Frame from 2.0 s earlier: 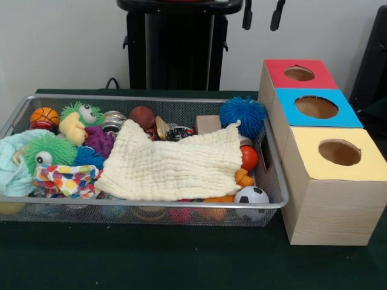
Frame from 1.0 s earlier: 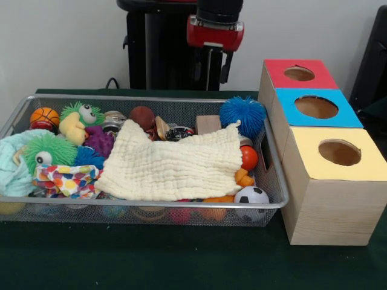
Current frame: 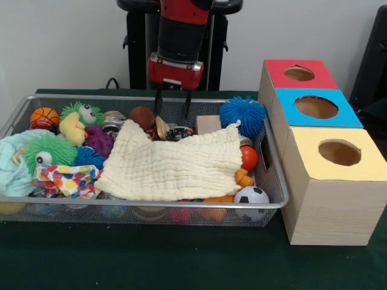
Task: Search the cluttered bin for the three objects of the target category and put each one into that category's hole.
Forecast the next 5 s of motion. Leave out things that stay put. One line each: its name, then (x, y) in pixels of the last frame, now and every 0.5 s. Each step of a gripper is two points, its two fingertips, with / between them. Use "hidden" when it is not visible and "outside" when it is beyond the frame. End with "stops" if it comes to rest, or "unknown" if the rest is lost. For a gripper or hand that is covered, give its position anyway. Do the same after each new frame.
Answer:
gripper: (176, 120)/(157, 116) (159, 142)/(140, 138) (147, 152)/(128, 147) (149, 150)/(130, 146) (164, 145)/(145, 140) (186, 129)/(166, 126) (189, 120)/(168, 117) (181, 126)/(160, 123) (182, 142)/(162, 138) (179, 148)/(159, 144) (167, 135)/(146, 132)

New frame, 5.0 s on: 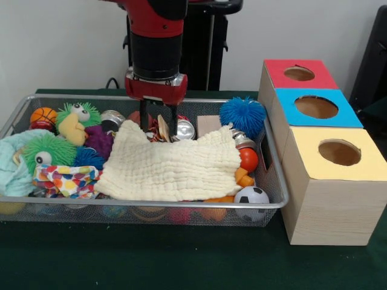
gripper: (168, 135)/(147, 132) (155, 123)/(134, 120) (150, 115)/(128, 114) (146, 112)/(123, 112) (135, 121)/(113, 122) (119, 129)/(98, 130) (106, 128)/(84, 130) (103, 129)/(81, 132) (96, 126)/(73, 129) (93, 117)/(71, 121) (89, 122)/(66, 126)

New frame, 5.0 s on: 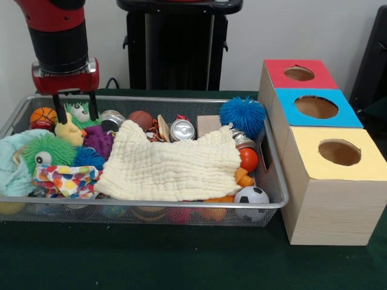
yellow plush duck: (69, 131) (69, 130) (67, 131) (73, 138) (73, 140) (73, 140) (72, 125) (91, 81) (134, 73) (189, 75) (192, 91)
green spiky ball with eyes: (50, 155) (50, 155) (50, 155) (50, 156) (51, 157) (52, 157) (53, 153) (86, 120) (124, 110) (183, 111) (183, 124)
gripper: (89, 123)/(66, 126) (75, 131)/(52, 135) (76, 141)/(54, 145) (86, 154)/(65, 160) (86, 155)/(67, 161) (78, 157)/(74, 159) (74, 141)/(70, 142) (91, 102)/(86, 103) (148, 82)/(143, 83) (191, 94)/(186, 95) (191, 106)/(187, 107)

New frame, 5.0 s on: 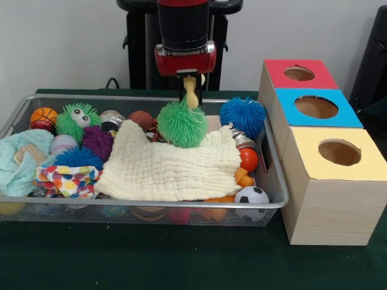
yellow plush duck: (192, 91) (208, 95) (210, 107) (208, 117) (198, 119) (196, 123) (197, 127) (214, 133) stops
green spiky ball with eyes: (183, 124) (190, 119) (189, 124) (187, 127) (180, 129) (176, 130) (171, 131) (178, 128) stops
gripper: (192, 106)/(187, 107) (208, 107)/(204, 108) (208, 121)/(205, 122) (207, 129)/(203, 129) (198, 133)/(194, 133) (194, 136)/(190, 136) (200, 142)/(179, 142) (193, 145)/(172, 145) (196, 136)/(174, 136) (205, 122)/(182, 121) (203, 119)/(184, 115)

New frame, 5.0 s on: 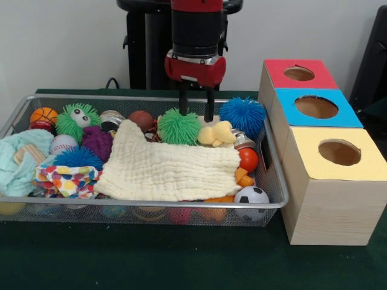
gripper: (203, 117)/(186, 112) (211, 107)/(199, 100) (212, 103)/(200, 95) (219, 100)/(207, 93) (228, 99)/(215, 91) (220, 108)/(208, 100) (217, 118)/(204, 110) (214, 126)/(201, 118) (219, 117)/(205, 109) (218, 114)/(205, 105) (215, 117)/(201, 108)

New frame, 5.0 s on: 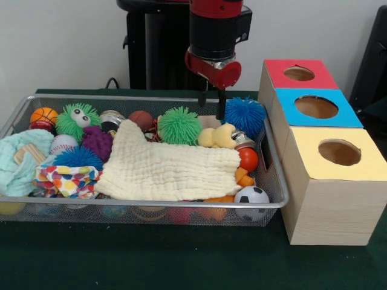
gripper: (215, 115)/(201, 106) (220, 122)/(206, 113) (227, 130)/(213, 121) (227, 142)/(213, 133) (218, 148)/(211, 143) (214, 143)/(214, 143) (214, 142)/(214, 142) (221, 148)/(207, 138) (222, 147)/(208, 137) (226, 140)/(212, 129) (224, 142)/(211, 131)

